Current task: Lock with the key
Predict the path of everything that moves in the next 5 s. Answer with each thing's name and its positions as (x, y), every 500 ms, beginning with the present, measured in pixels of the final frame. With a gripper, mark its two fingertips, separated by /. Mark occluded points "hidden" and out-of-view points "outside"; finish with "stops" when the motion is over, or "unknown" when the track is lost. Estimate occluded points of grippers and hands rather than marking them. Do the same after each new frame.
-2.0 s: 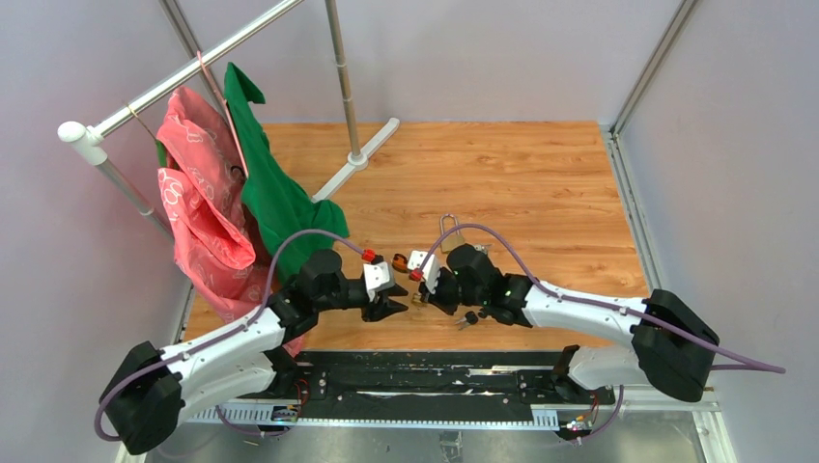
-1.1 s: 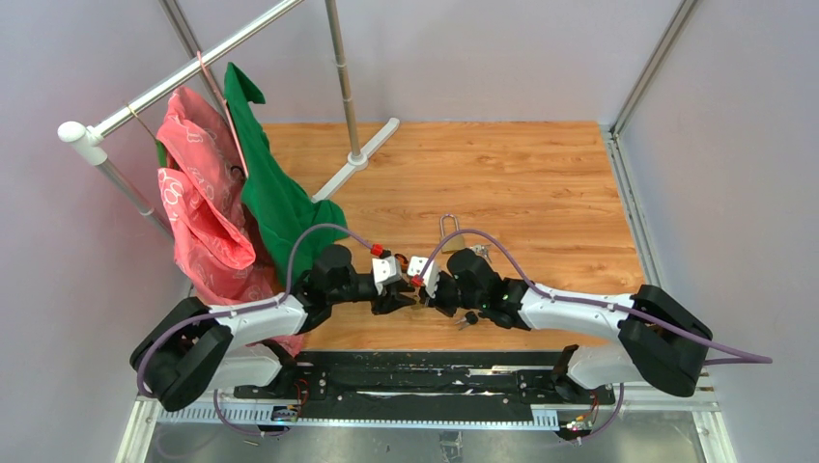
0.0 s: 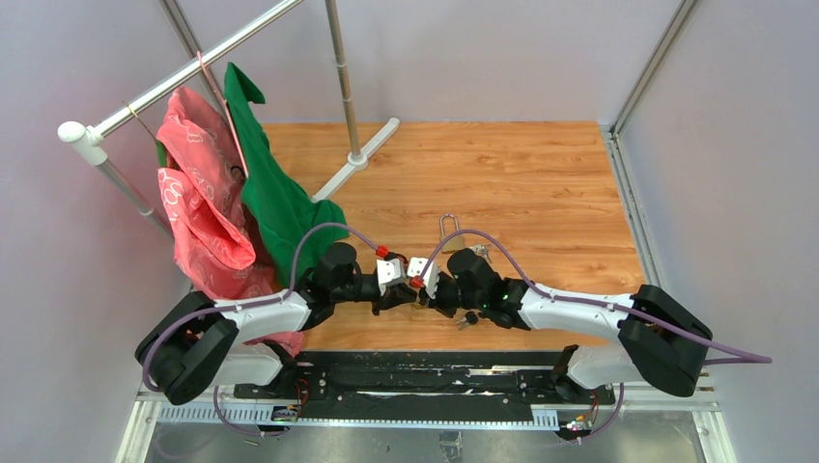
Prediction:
small brass padlock with key: (421, 302) (422, 303) (423, 303) (424, 304) hidden hidden hidden hidden (438, 301) stops
robot's left gripper: (416, 297)/(416, 299) (416, 299)/(416, 299) (421, 302)/(421, 302) (424, 301)/(424, 301) (426, 304)/(426, 304) (431, 298)/(431, 298) (435, 299)/(435, 299) (434, 300)/(434, 300) (434, 301)/(434, 301) (433, 300)/(433, 300) (427, 290)/(429, 308)
robot's right gripper: (419, 300)/(419, 300) (420, 299)/(420, 299) (426, 301)/(426, 301) (429, 301)/(429, 301) (431, 302)/(431, 302) (436, 299)/(436, 299) (433, 302)/(436, 297) (442, 308)/(448, 293) (435, 306)/(438, 298) stops

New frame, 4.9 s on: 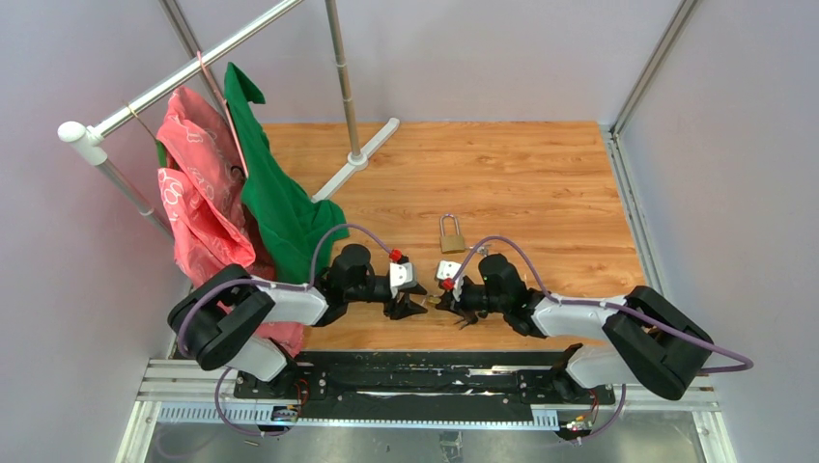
small brass padlock with key: (434, 302) (435, 302) (437, 301) (438, 301) (437, 299) (436, 298) (436, 294) (435, 295) (435, 293) (431, 272) (416, 249)
robot's left gripper: (427, 292)/(428, 310) (431, 291)/(432, 303) (436, 294)/(436, 297) (435, 296)/(435, 296) (436, 293)/(436, 293) (436, 293)/(436, 293) (434, 293)/(434, 293) (434, 295)/(434, 295) (425, 292)/(427, 311) (421, 271)/(427, 293) (410, 251)/(416, 277)
robot's right gripper: (436, 303)/(436, 302) (436, 303)/(436, 302) (436, 303)/(436, 302) (437, 302)/(437, 301) (438, 301)/(438, 300) (436, 303)/(439, 292) (438, 292)/(439, 286) (437, 292)/(437, 292) (439, 288)/(439, 288) (436, 271)/(436, 271) (423, 243)/(423, 243)

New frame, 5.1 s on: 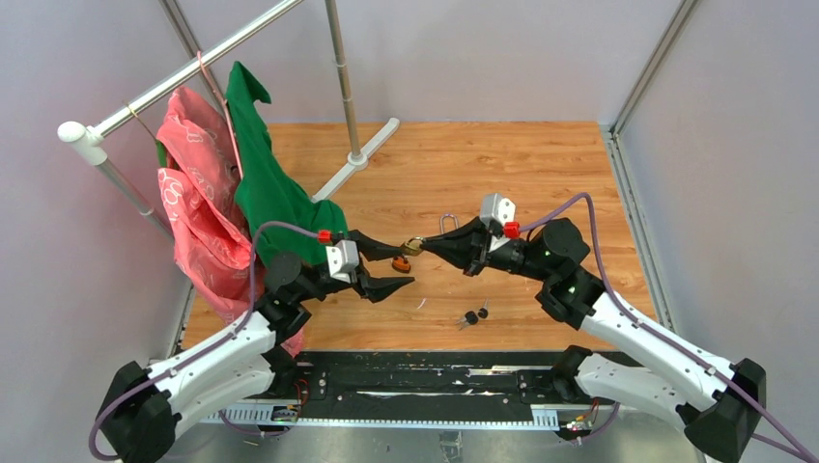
small brass padlock with key: (413, 246) (406, 250) (399, 255) (399, 258) (401, 261) (403, 269) (406, 279) (406, 282) (407, 287) (406, 293) hidden
robot's left gripper: (408, 250)/(414, 276) (389, 238)/(400, 268) (395, 246)/(402, 274) (397, 256)/(400, 271) (399, 263)/(400, 264) (405, 279)/(405, 280) (406, 282)/(406, 282) (406, 284)/(407, 284) (407, 292)/(407, 292) stops
robot's right gripper: (421, 241)/(421, 241) (411, 251)/(411, 251) (403, 253)/(403, 253) (402, 251)/(402, 251) (402, 258)/(404, 245) (414, 261)/(416, 237) (415, 276)/(415, 267) (412, 274)/(412, 274) (411, 283)/(411, 283) stops

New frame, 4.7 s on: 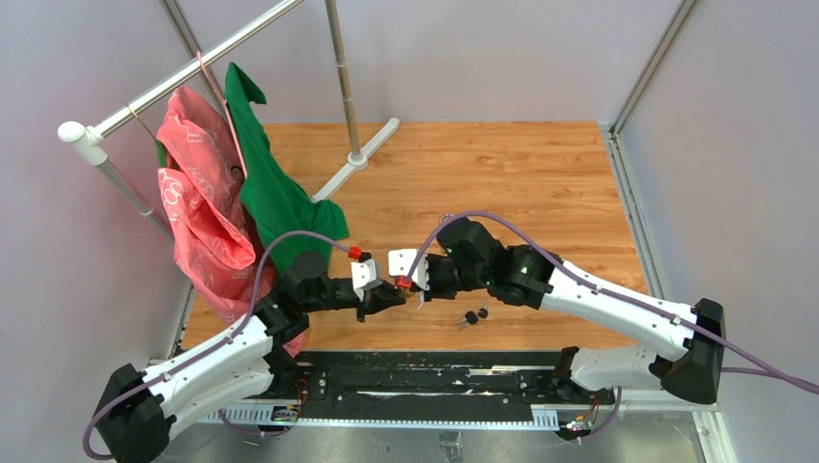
robot's left gripper: (407, 297)/(407, 298) (404, 296)/(405, 296) (401, 291)/(401, 292) (406, 288)/(406, 289) (401, 280)/(401, 281) (404, 284)/(404, 284) (409, 283)/(409, 284) (410, 286)/(410, 286) stops

